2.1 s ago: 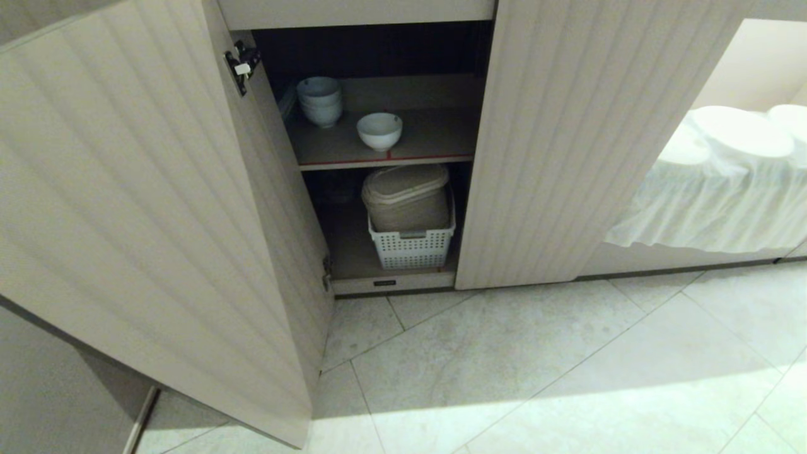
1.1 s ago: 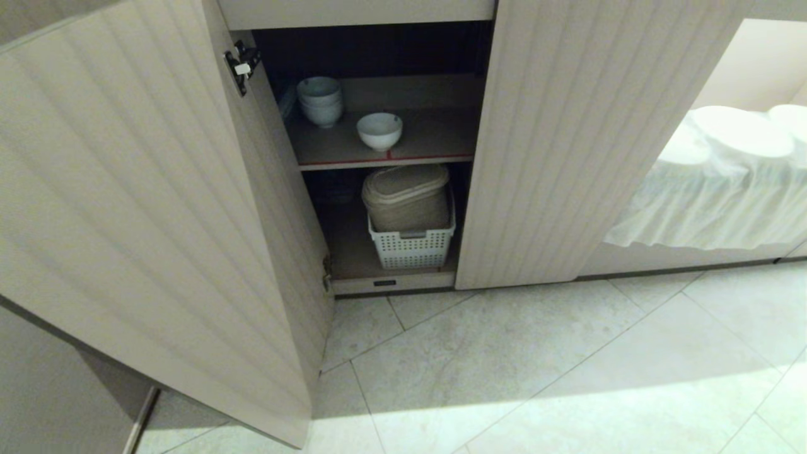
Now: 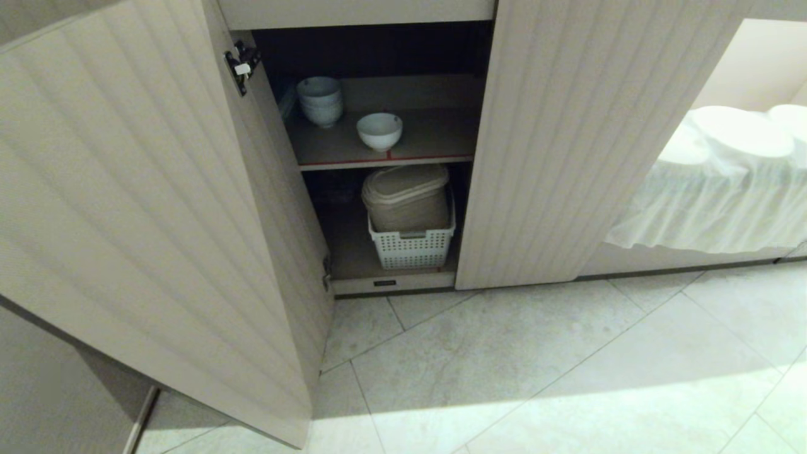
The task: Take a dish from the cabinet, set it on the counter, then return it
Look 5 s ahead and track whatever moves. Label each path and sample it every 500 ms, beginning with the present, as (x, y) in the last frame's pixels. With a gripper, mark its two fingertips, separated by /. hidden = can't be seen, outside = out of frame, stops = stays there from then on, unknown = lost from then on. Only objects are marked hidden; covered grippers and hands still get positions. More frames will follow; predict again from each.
white bowl: (380, 131) (361, 131) (321, 131) (287, 131) (273, 131) (271, 131) (265, 143) (250, 168) (232, 199) (212, 230) (194, 255)

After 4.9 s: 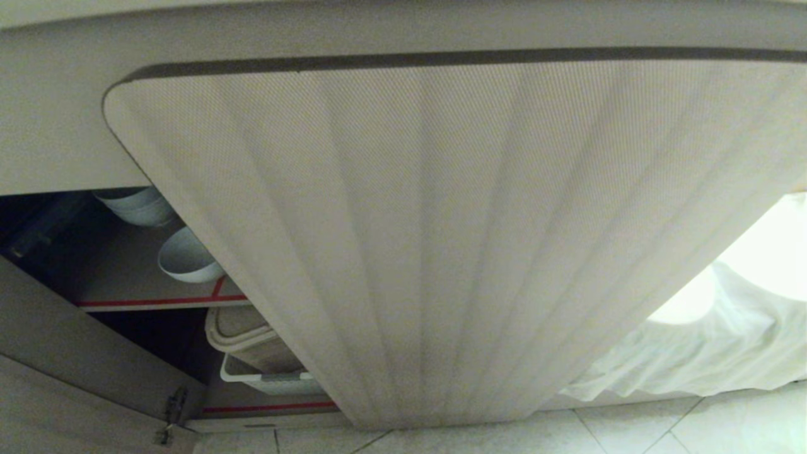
robot's left gripper: outside outside outside outside outside outside outside outside (43, 442)/(46, 442) outside (110, 439)/(112, 437)

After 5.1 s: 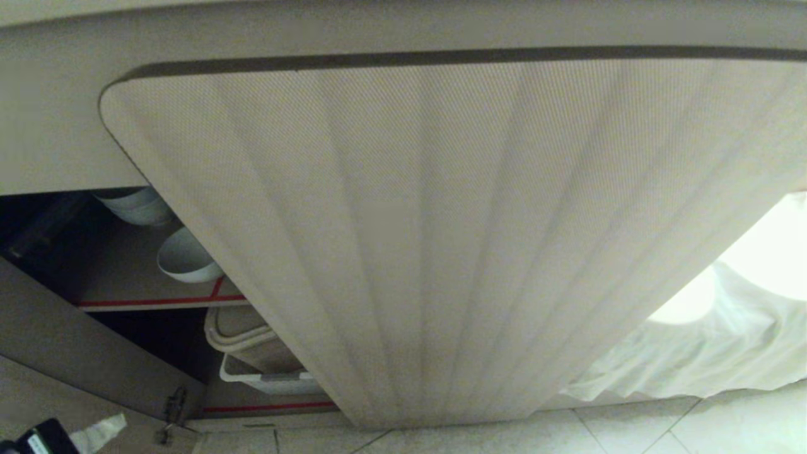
robot's left gripper: (115, 426)/(117, 424) (125, 376)/(126, 374) (131, 345)/(132, 343) (133, 321)/(134, 319) (140, 320)/(141, 318) (141, 310)/(142, 308) (145, 296)/(146, 294) (151, 289)/(152, 288) (155, 287)/(156, 286) (155, 290)/(158, 285) (146, 304)/(168, 267)

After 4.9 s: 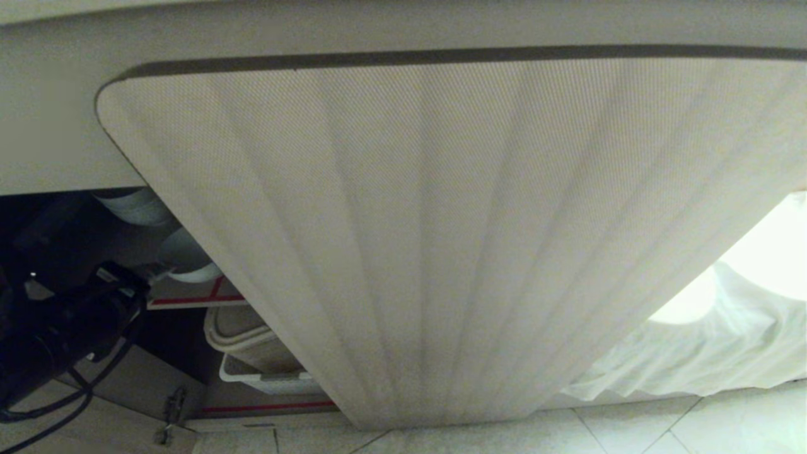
robot's left gripper: (146, 302)/(167, 268) (141, 308)/(170, 260) (138, 309)/(170, 255) (139, 305)/(172, 251) (144, 302)/(179, 247) (148, 304)/(184, 249) (153, 299)/(191, 248) (157, 296)/(194, 245) stops

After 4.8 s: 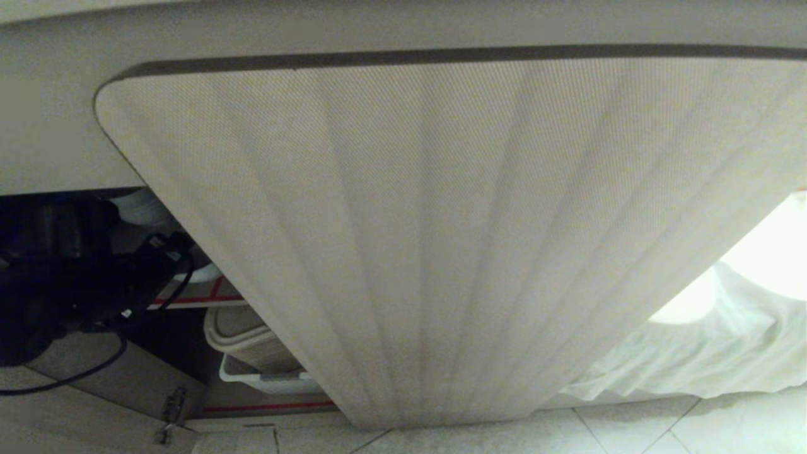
white bowl: (194, 255) (194, 255) (194, 255) (194, 255) (194, 255) (194, 255) (199, 252) (204, 247) (208, 246) (210, 252) (211, 266)
robot's left gripper: (160, 293)/(198, 243) (162, 290)/(201, 241) (163, 293)/(202, 244) (165, 295)/(204, 247) (165, 297)/(205, 248) (165, 295)/(205, 247) (170, 289)/(209, 243) (183, 273)/(199, 254) (191, 267)/(193, 265) (189, 273)/(192, 271) (194, 288)/(196, 286)

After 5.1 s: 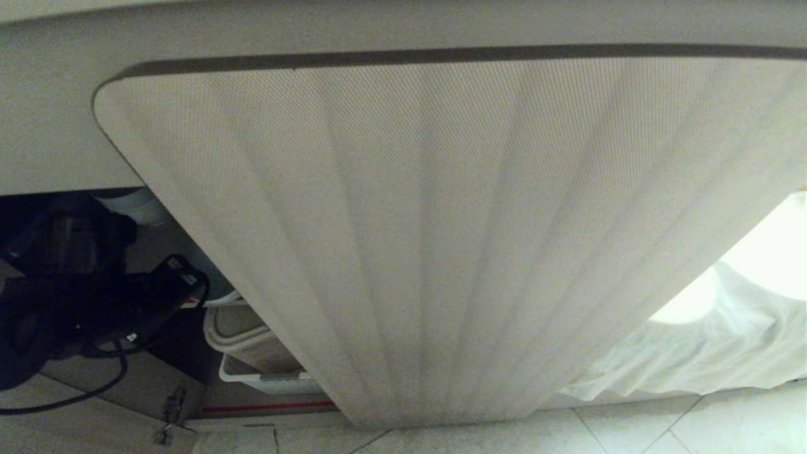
white bowl: (211, 270) (206, 285) (202, 301) (198, 316) (191, 352) (181, 396) (173, 442) (175, 453) (179, 453) stops
robot's left gripper: (192, 292)/(194, 290) (180, 309)/(183, 307) (169, 327)/(172, 325) (165, 340)/(168, 337) (156, 374)/(159, 372) (147, 411)/(151, 409) outside outside stops

